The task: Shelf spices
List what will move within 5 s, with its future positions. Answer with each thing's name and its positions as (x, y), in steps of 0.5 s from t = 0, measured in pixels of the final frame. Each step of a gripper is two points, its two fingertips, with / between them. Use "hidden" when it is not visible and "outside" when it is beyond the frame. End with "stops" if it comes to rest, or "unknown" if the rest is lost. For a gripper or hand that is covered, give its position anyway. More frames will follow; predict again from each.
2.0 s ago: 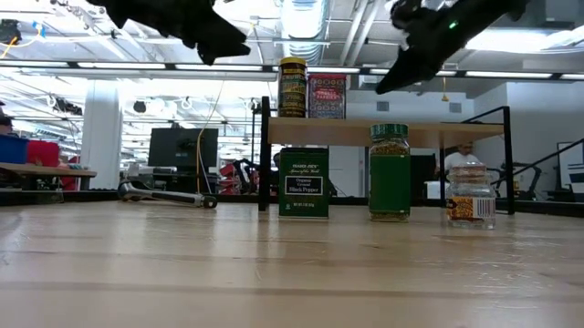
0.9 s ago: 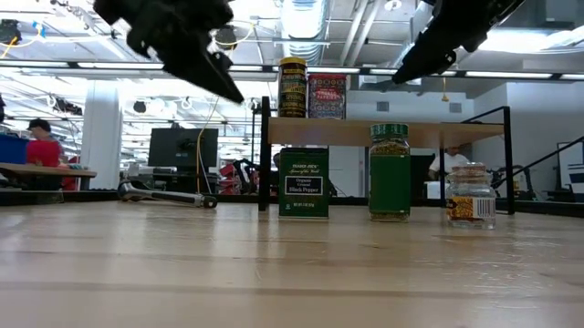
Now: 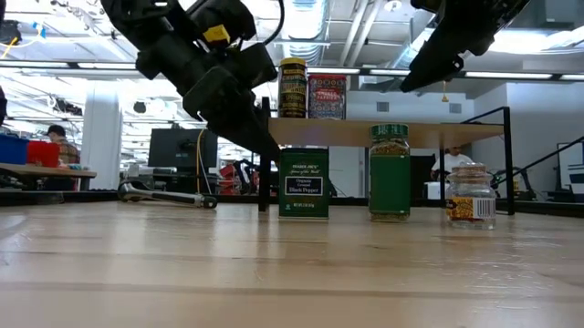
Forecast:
green black pepper tin: (304, 183) (304, 183) (304, 183) (304, 183) (304, 183) (305, 169) (310, 102) (320, 61) (325, 50) (326, 50) (339, 42)
left gripper: (280, 156)/(279, 162) (295, 149)/(293, 156) (301, 147)/(298, 156) (303, 152)/(300, 159) (304, 159)/(303, 163) (306, 150)/(305, 152) (309, 81)/(308, 85) (316, 41)/(314, 46) (319, 31)/(317, 37) (319, 30)/(317, 36) (321, 18)/(318, 29)
right gripper: (401, 88)/(403, 91) (400, 98)/(403, 101) (400, 100)/(403, 103) (401, 101)/(404, 104) (402, 103)/(406, 105) (400, 95)/(402, 100) (385, 50)/(378, 69) (363, 31)/(356, 53) (344, 37)/(340, 53) (328, 49)/(329, 57) (336, 43)/(339, 47)

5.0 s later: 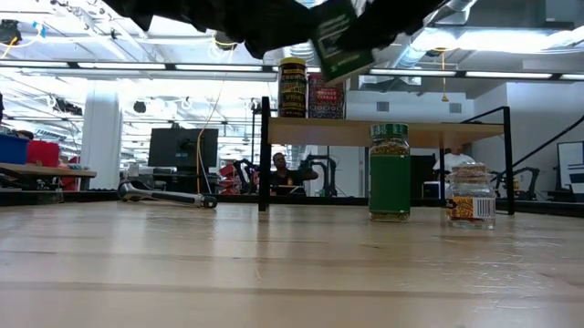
green black pepper tin: (339, 42) (391, 2) (391, 41) (378, 80) (369, 96) stops
left gripper: (321, 18)/(318, 29) (296, 0)/(294, 1) (288, 0)/(285, 0) (285, 0)/(282, 0) (283, 0)/(279, 0) stops
right gripper: (336, 43)/(339, 47) (388, 0)/(391, 0) (389, 42)/(391, 46) (375, 81)/(378, 84) (366, 99)/(369, 101) (366, 102)/(368, 104) (367, 101)/(369, 103) (368, 99)/(370, 101) stops

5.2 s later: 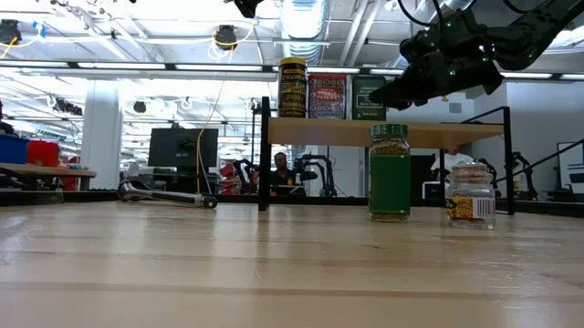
right gripper: (369, 97)/(371, 98) (370, 98)/(373, 101) (375, 96)/(379, 99) (395, 77)/(393, 84) (396, 89)/(396, 93) (381, 95)/(383, 97) (377, 100)/(379, 102) (376, 104)/(378, 105) (376, 102)/(377, 104) (374, 99)/(375, 101) (372, 98)/(374, 100)

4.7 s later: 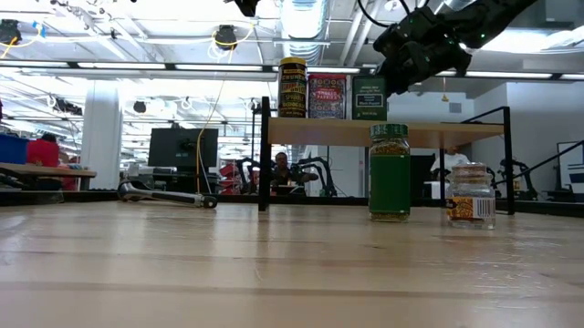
right gripper: (372, 98)/(374, 100) (372, 97)/(374, 99) (367, 87)/(369, 88) (362, 56)/(364, 58) (386, 57)/(388, 59) (381, 87)/(382, 89) (384, 89)/(386, 91) (395, 91)/(397, 93) (388, 100)/(389, 102) (385, 97)/(387, 99) (384, 96)/(385, 97)

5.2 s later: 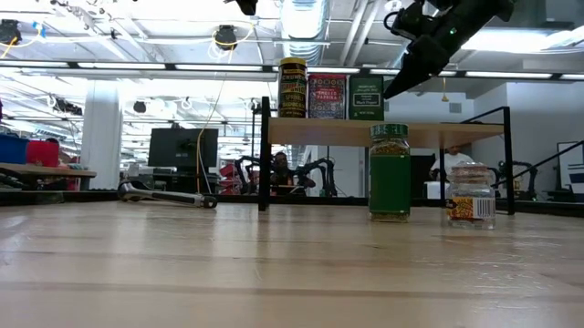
right gripper: (383, 96)/(385, 97) (385, 85)/(387, 87) (382, 86)/(383, 87) (383, 84)/(385, 86) (387, 92)/(389, 93) (385, 89)/(387, 91) (384, 89)/(386, 91) (384, 89)/(386, 90) (387, 92)/(389, 93) (399, 91)/(401, 93) (412, 78)/(415, 81)

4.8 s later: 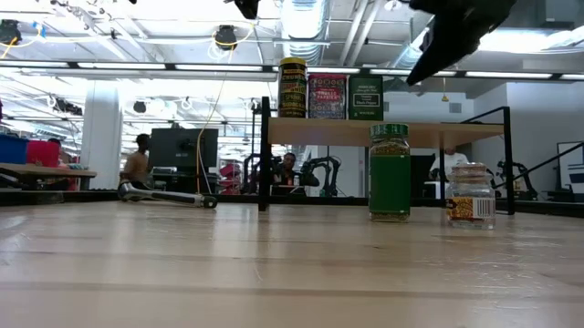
green-lidded spice jar: (390, 173) (390, 173) (390, 173) (390, 173) (368, 172) (360, 172) (358, 173) (357, 173) (357, 173) (356, 174) (350, 175)
left gripper: (279, 0)/(276, 0) (282, 0)/(278, 0) (294, 10)/(294, 12) (329, 93)/(328, 97) (334, 135)/(332, 137) (335, 149)/(334, 151) (336, 149)/(334, 151) (336, 150)/(334, 152) (330, 155)/(328, 157) (332, 156)/(330, 158) (337, 155)/(335, 158)
right gripper: (407, 82)/(410, 84) (420, 73)/(423, 76) (433, 108)/(418, 114) (422, 164)/(418, 169) (391, 147)/(393, 150) (380, 143)/(384, 145) (379, 145)/(383, 148) (376, 144)/(380, 147) (370, 133)/(373, 136) (369, 138)/(373, 141) (369, 142)/(372, 145)

